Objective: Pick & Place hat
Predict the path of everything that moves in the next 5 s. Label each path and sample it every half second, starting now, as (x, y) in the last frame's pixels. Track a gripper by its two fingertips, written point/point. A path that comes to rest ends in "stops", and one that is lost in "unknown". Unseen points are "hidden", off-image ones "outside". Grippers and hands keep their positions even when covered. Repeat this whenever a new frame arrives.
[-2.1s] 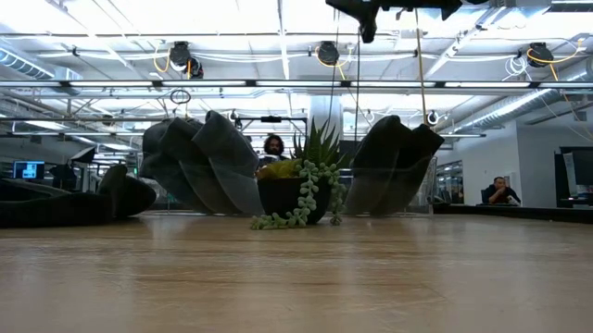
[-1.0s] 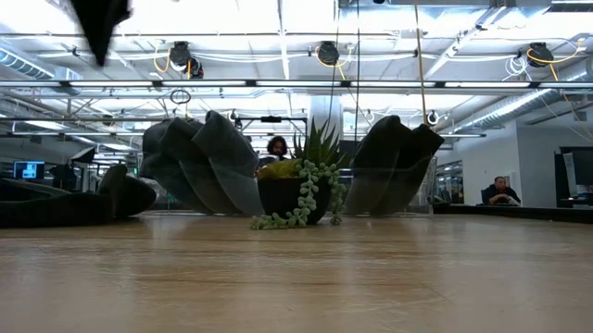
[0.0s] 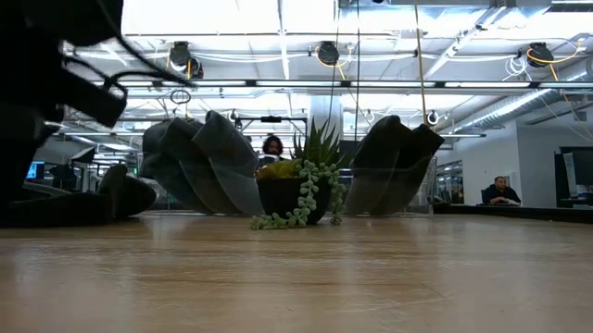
black baseball cap: (70, 202) (66, 202) (69, 171) (104, 100) (168, 47) (228, 31) (263, 35) (271, 25) (272, 18) (272, 11) (272, 6)
robot's left gripper: (3, 185)/outside outside outside outside outside outside outside outside outside outside outside

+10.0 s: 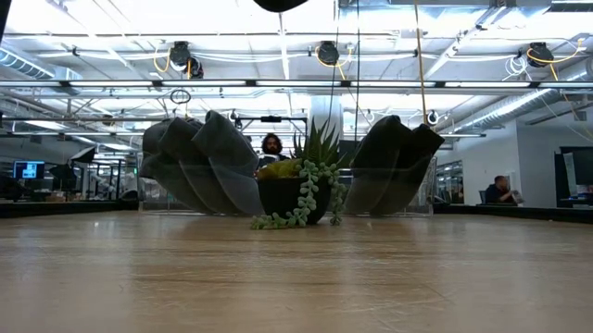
black baseball cap: (280, 4) (280, 3) (278, 8) (364, 8) (357, 15) (348, 46) (348, 96) (339, 131) (346, 164) (349, 164) (353, 165)
robot's left gripper: outside outside outside (228, 10)/(231, 3) (217, 8)/(220, 1) outside outside stops
robot's right gripper: outside outside outside outside outside outside (336, 44)/(336, 44) (330, 79)/(331, 79) (345, 117)/(345, 117) (364, 113)/(364, 113) (371, 113)/(373, 114)

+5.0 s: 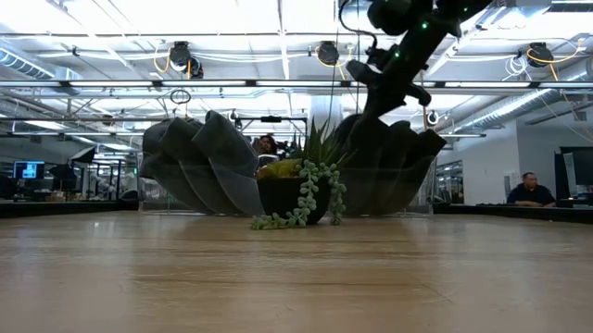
robot's left gripper: outside outside outside outside outside outside outside outside (160, 28)/(156, 17) (156, 68)/(154, 58) (158, 87)/(156, 78)
robot's right gripper: (371, 113)/(373, 114) (350, 65)/(358, 72) (318, 112)/(318, 113) (353, 147)/(353, 147) (355, 118)/(355, 118) (353, 35)/(353, 35) (385, 5)/(385, 5) (416, 30)/(416, 30) (419, 64)/(419, 64) (423, 79)/(423, 79) (433, 83)/(433, 83)

